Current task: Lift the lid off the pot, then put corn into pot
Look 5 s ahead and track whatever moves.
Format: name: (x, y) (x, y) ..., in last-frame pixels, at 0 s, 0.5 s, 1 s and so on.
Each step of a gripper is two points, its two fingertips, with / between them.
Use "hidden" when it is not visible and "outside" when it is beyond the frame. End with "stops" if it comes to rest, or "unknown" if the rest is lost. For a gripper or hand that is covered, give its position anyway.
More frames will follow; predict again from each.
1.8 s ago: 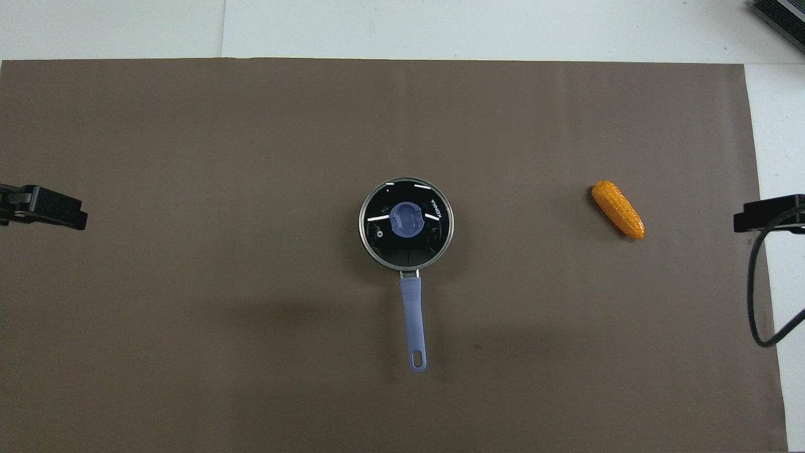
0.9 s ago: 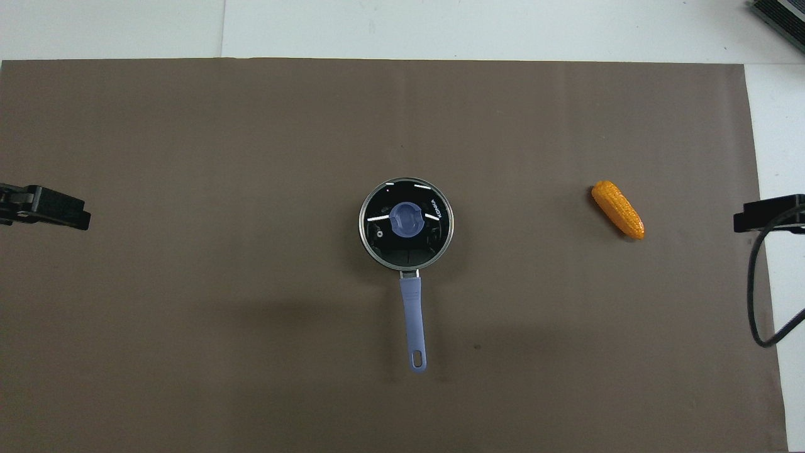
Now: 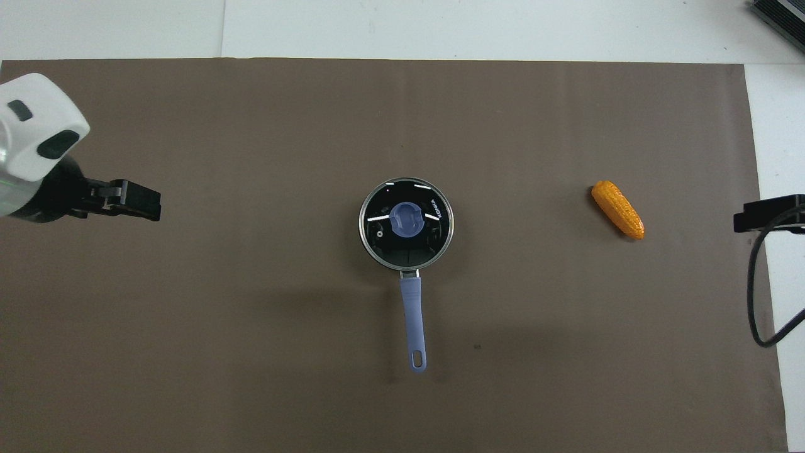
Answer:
glass lid with blue knob: (406, 224) (406, 224) (406, 224) (406, 224) (406, 224) (406, 224) (406, 224) hidden hidden (306, 191) (200, 178)
robot's left gripper: (155, 211)/(86, 210) (244, 214)/(182, 213) (327, 223)/(271, 226) (393, 218)/(342, 226) (420, 212)/(370, 220) (428, 222)/(380, 229) (419, 222)/(388, 226) (414, 218)/(383, 223) (390, 199)/(358, 205) (317, 184)/(283, 189) (195, 167)/(160, 168)

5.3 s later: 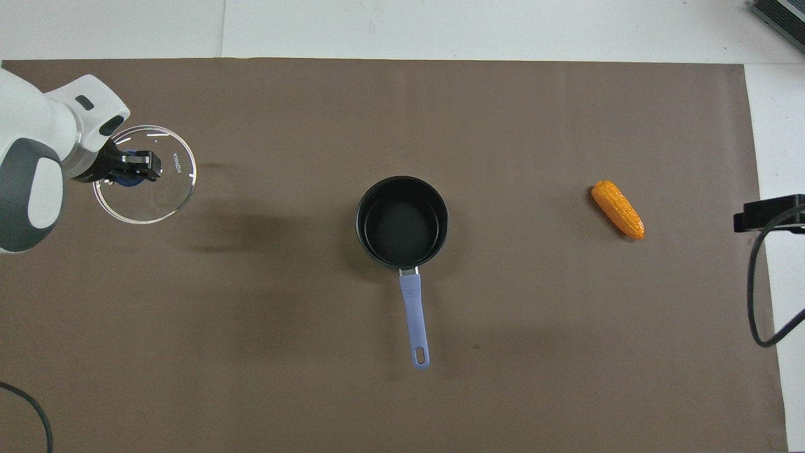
glass lid with blue knob: (145, 174) (140, 210) (150, 231) (159, 248) stops
yellow corn cob: (618, 210) (618, 210) (618, 210) (618, 210) (618, 210) (618, 210) (617, 210) (615, 211) (620, 197) (593, 181) (518, 187)
robot's left gripper: (149, 173)/(113, 174) (141, 213)/(108, 213) (158, 244)/(123, 245) (158, 227)/(107, 229) (159, 204)/(104, 206) (119, 196)/(54, 196) (86, 204)/(13, 202) (90, 207)/(17, 203) (79, 207)/(6, 205) stops
robot's right gripper: outside/(740, 223) outside/(740, 225) (760, 202)/(693, 206) (684, 192)/(638, 214) (664, 193)/(626, 220) (645, 201)/(611, 226) (629, 195)/(599, 222) (616, 203)/(604, 214) (625, 188)/(612, 198) (607, 172)/(588, 177) (520, 191)/(500, 193)

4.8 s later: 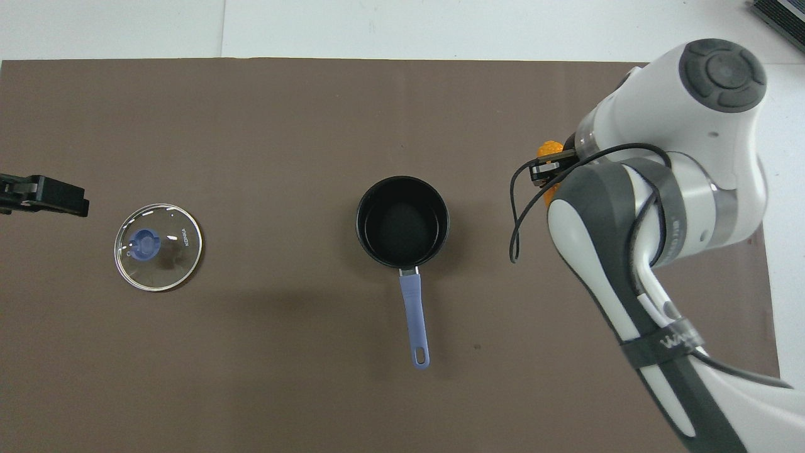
yellow corn cob: (557, 179) (473, 197) (411, 212) (401, 220) (402, 222) hidden hidden hidden (402, 225) stops
robot's right gripper: (561, 178)/(542, 181) (473, 202)/(453, 203) (419, 206)/(400, 208) (406, 205)/(388, 207) (408, 211)/(391, 213) (410, 218)/(393, 221) (419, 215)/(385, 220) (455, 191)/(406, 195) (517, 186)/(463, 185) (608, 201)/(548, 192) (685, 198)/(622, 182)

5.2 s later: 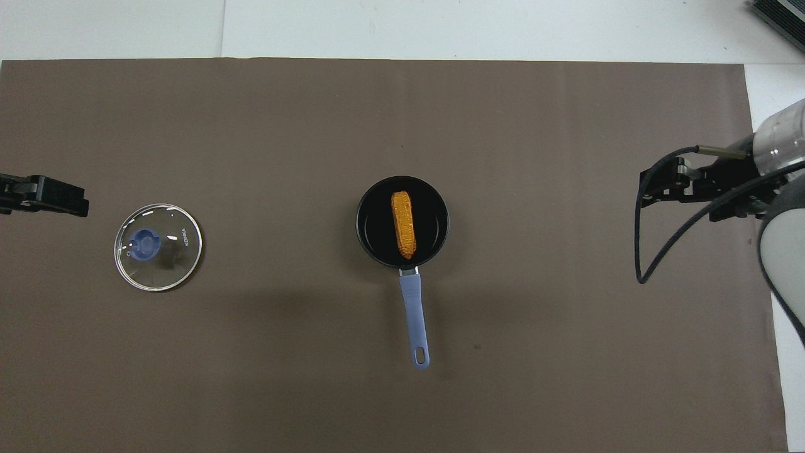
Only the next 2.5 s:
robot's right gripper: (707, 212)/(640, 199) (759, 211)/(687, 198) outside/(729, 202) outside/(738, 203) stops

